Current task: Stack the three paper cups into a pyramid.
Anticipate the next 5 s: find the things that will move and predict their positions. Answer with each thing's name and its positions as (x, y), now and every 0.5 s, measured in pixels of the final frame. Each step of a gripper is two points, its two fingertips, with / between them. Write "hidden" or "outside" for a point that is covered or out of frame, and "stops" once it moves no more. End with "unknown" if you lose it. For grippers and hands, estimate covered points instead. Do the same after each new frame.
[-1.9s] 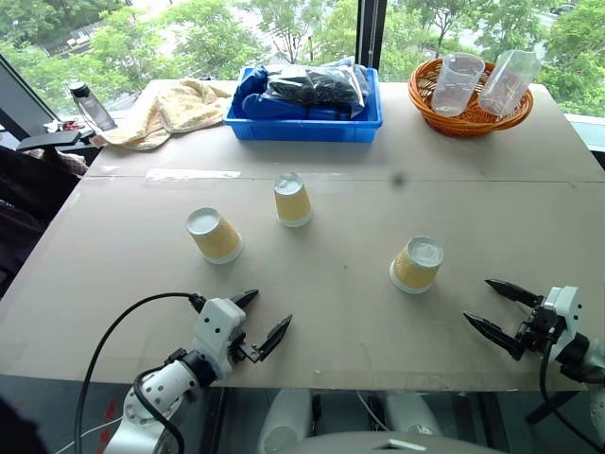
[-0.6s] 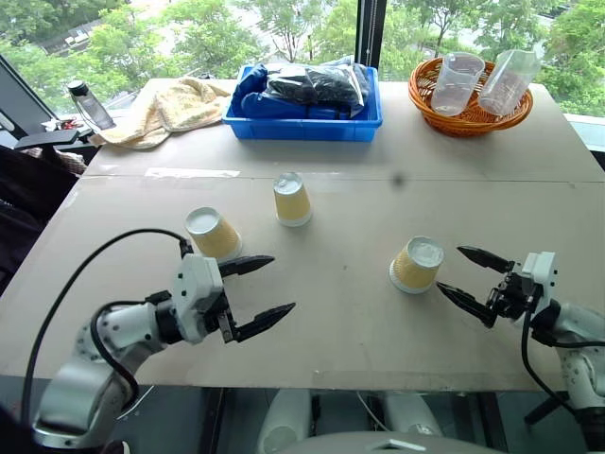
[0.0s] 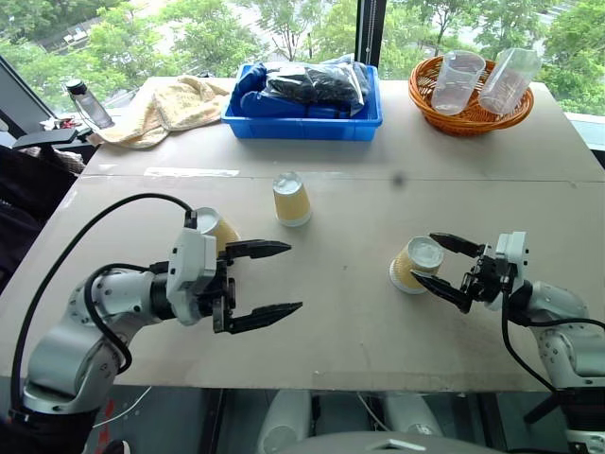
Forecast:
yellow paper cup: (416, 266) (416, 266) (395, 251) (386, 246) (383, 245) (381, 245) (379, 245) (381, 245) (383, 245) (389, 247) (390, 247)
yellow paper cup: (215, 236) (215, 236) (213, 236) (211, 236) (210, 237) (206, 238) (200, 240) (203, 238) (213, 234) (223, 224) (224, 225)
yellow paper cup: (292, 201) (292, 201) (292, 201) (292, 201) (288, 200) (285, 200) (280, 200) (284, 200) (287, 200) (298, 200) (299, 200)
left gripper: (292, 247)/(303, 304) (292, 247)/(304, 302) (271, 239)/(287, 290) (263, 237)/(282, 285) (246, 226)/(274, 264) (195, 221)/(228, 260) (137, 220)/(176, 260) (157, 236)/(199, 259) (188, 218)/(229, 236) (198, 203)/(239, 214) (194, 207)/(237, 214)
right gripper: (429, 235)/(410, 270) (424, 239)/(413, 267) (405, 225)/(391, 253) (396, 220)/(380, 254) (408, 188)/(389, 226) (356, 167)/(335, 206) (295, 163)/(270, 198) (321, 168)/(303, 211) (422, 205)/(409, 256) (428, 209)/(418, 264) (428, 207)/(419, 264)

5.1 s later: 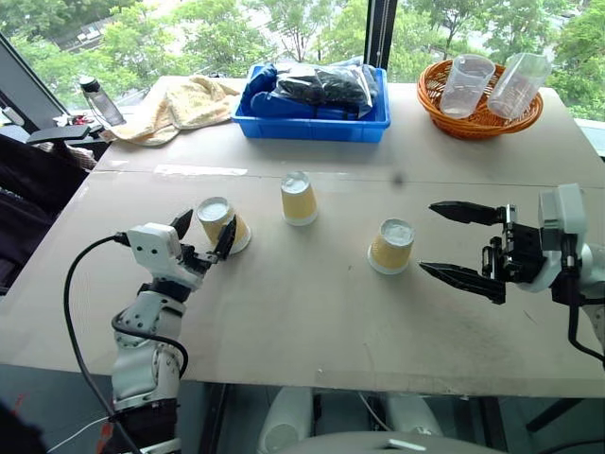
yellow paper cup: (224, 226) (223, 229) (228, 229) (265, 226) (348, 227) (343, 237) (350, 242) (351, 246) stops
left gripper: (193, 209)/(235, 215) (199, 210)/(245, 213) (208, 215)/(245, 218) (250, 213)/(283, 219) (339, 207)/(366, 227) (337, 216)/(362, 239) (343, 218)/(369, 245) (344, 209)/(371, 242) (330, 181)/(359, 211) (283, 177)/(320, 195) (287, 182)/(318, 188)
right gripper: (428, 206)/(419, 264) (428, 206)/(418, 264) (428, 206)/(419, 264) (432, 213)/(422, 268) (465, 232)/(447, 281) (472, 239)/(452, 288) (471, 238)/(451, 288) (471, 239)/(452, 289) (473, 239)/(454, 288) (474, 234)/(456, 283) (471, 233)/(453, 282)

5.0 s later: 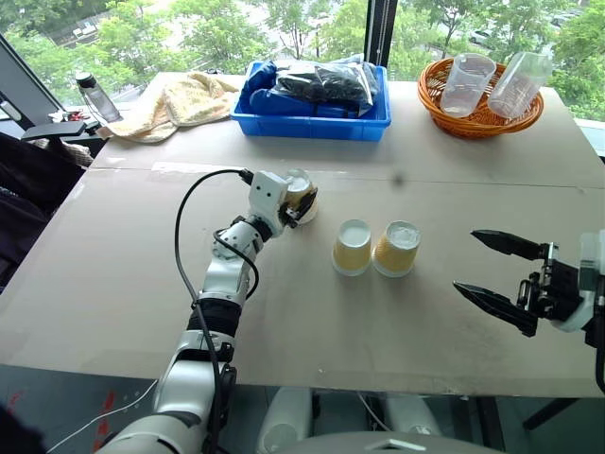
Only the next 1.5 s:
yellow paper cup: (300, 197) (306, 183) (374, 200) (379, 210)
left gripper: (287, 182)/(318, 188) (292, 166)/(327, 174) (371, 173)/(400, 201) (378, 180)/(406, 216)

